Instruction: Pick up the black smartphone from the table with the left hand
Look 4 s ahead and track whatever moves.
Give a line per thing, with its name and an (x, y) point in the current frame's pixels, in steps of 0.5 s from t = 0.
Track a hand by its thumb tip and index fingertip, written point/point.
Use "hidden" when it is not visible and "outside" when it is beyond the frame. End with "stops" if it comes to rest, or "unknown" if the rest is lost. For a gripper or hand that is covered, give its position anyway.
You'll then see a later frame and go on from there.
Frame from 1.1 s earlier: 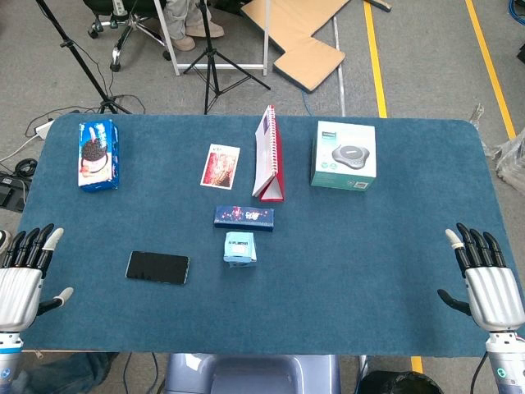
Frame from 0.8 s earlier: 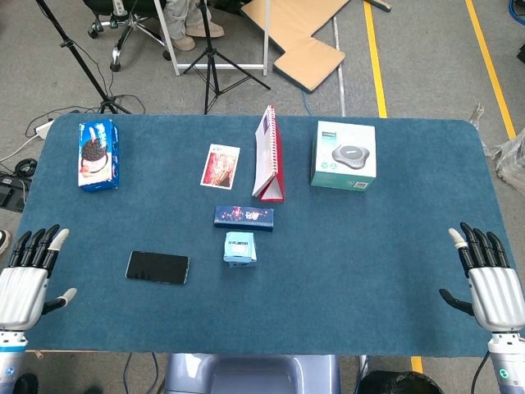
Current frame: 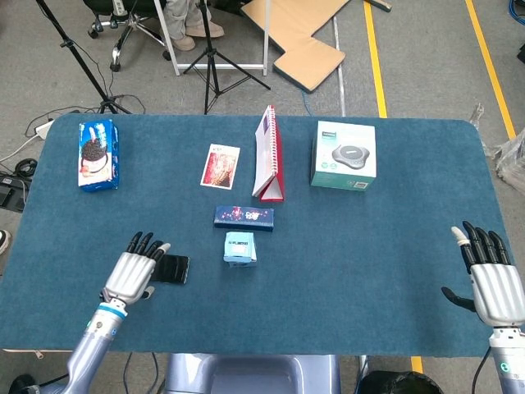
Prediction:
black smartphone with light blue back: (157, 268) (157, 268) (157, 268) (158, 267) (160, 265) (183, 259) (175, 260) (168, 263) (157, 257)
left robot hand: (153, 289)/(169, 245) (167, 287)/(182, 249) (168, 287)/(185, 251) (170, 285)/(184, 250) (175, 284)/(184, 247) (186, 276)/(185, 237) (171, 267)/(171, 229) (166, 268)/(167, 232) (162, 272)/(155, 223)

